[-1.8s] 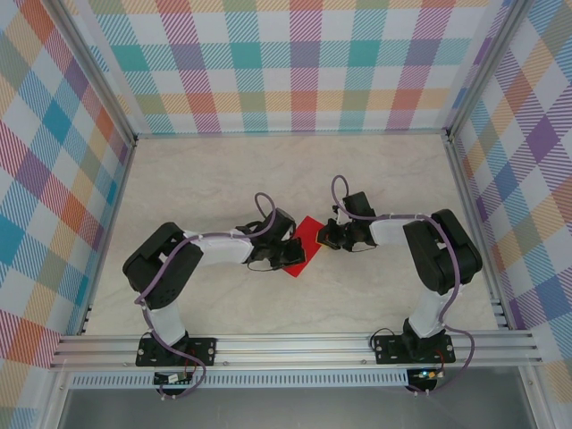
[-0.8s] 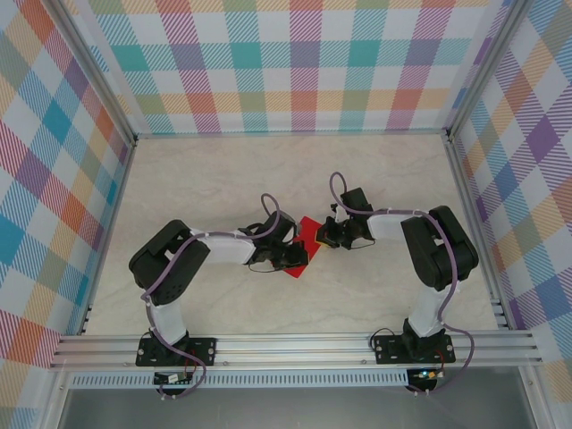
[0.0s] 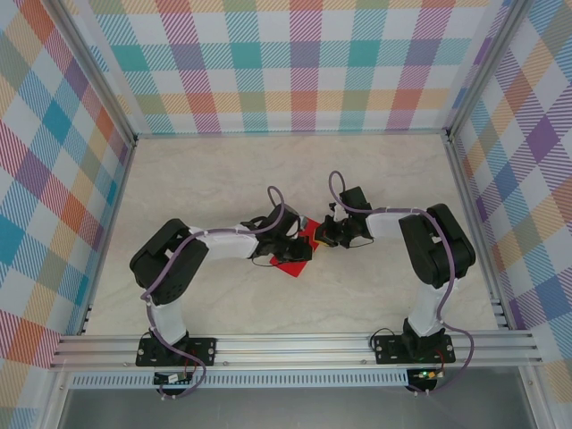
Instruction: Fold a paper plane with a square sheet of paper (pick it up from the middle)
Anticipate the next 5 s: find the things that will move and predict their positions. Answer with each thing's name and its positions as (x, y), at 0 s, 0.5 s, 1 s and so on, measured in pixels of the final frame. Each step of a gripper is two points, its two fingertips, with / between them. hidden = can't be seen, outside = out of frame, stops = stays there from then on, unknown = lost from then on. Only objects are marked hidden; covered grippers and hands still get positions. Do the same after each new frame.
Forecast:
robot's left gripper: (311, 258)/(311, 258) (307, 265)/(307, 265) (299, 274)/(299, 274) (295, 280)/(295, 280) (256, 251)/(269, 248) (229, 256)/(244, 248) (233, 259)/(248, 249) (256, 260)/(272, 251) (272, 270)/(287, 261) (279, 272)/(296, 265) (276, 279)/(295, 271)
robot's right gripper: (314, 240)/(314, 240) (314, 240)/(314, 240) (314, 240)/(314, 240) (314, 240)/(314, 240) (303, 242)/(306, 243) (279, 249)/(281, 249) (285, 264)/(290, 264) (298, 251)/(308, 251) stops

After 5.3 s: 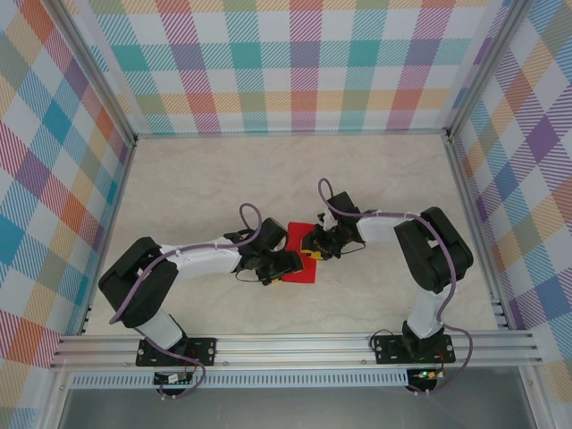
robot's left gripper: (281, 278)/(299, 270) (279, 279)/(298, 271) (283, 278)/(301, 270) (287, 276)/(303, 269) (296, 268)/(306, 264) (302, 264)/(311, 260) (303, 261)/(315, 256) (305, 260)/(310, 258) stops
robot's right gripper: (302, 251)/(308, 254) (302, 251)/(308, 255) (302, 251)/(308, 255) (302, 251)/(307, 255) (303, 252)/(307, 255) (305, 253)/(307, 255) (314, 245)/(318, 248) (315, 253)/(321, 256) stops

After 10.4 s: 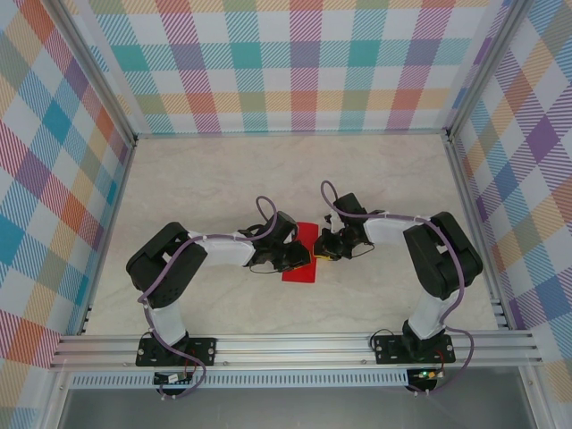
robot's left gripper: (305, 263)/(308, 261) (303, 264)/(307, 262) (304, 263)/(307, 262) (304, 264)/(307, 262) (304, 263)/(307, 262) (298, 257)/(301, 257) (296, 259)/(298, 258) (294, 252)/(297, 252) (291, 251)/(293, 250) (281, 247)/(283, 246) (294, 250)/(296, 249)

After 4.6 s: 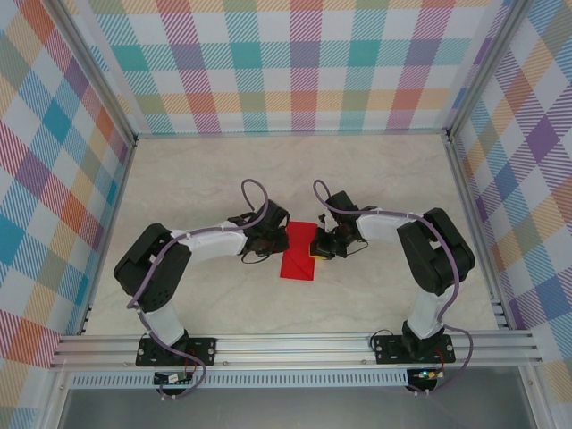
robot's left gripper: (280, 244)/(283, 244) (295, 253)/(296, 253) stops
robot's right gripper: (311, 256)/(312, 256) (311, 256)/(312, 256) (311, 250)/(313, 251) (305, 267)/(306, 267) (304, 273)/(305, 274) (308, 275)/(309, 275) (309, 277)/(309, 277) (314, 278)/(315, 278) (302, 269)/(302, 269) (314, 280)/(314, 280) (312, 274)/(312, 274)

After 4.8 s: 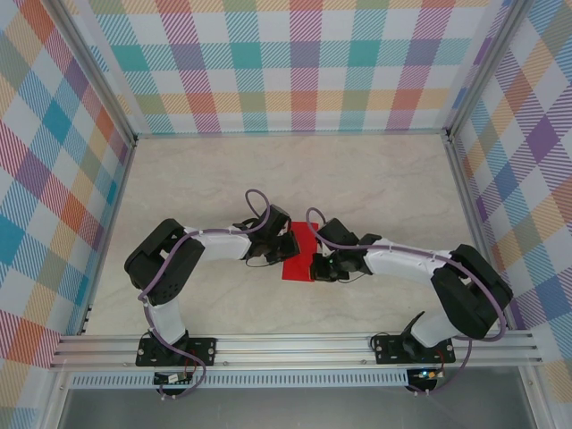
robot's left gripper: (297, 253)/(297, 253) (297, 253)/(298, 253) (305, 264)/(308, 264) (306, 267)/(307, 267) (299, 260)/(300, 259) (292, 251)/(293, 251) (278, 240)/(279, 240) (295, 248)/(296, 248) (297, 253)/(298, 253) (295, 253)/(296, 253) (292, 248)/(301, 244)
robot's right gripper: (313, 276)/(313, 276) (313, 275)/(313, 275) (313, 276)/(313, 276) (313, 276)/(313, 276) (311, 276)/(311, 276) (311, 277)/(311, 277) (311, 275)/(311, 275) (308, 267)/(308, 267) (307, 272)/(307, 272) (311, 278)/(312, 278) (314, 253)/(323, 255)

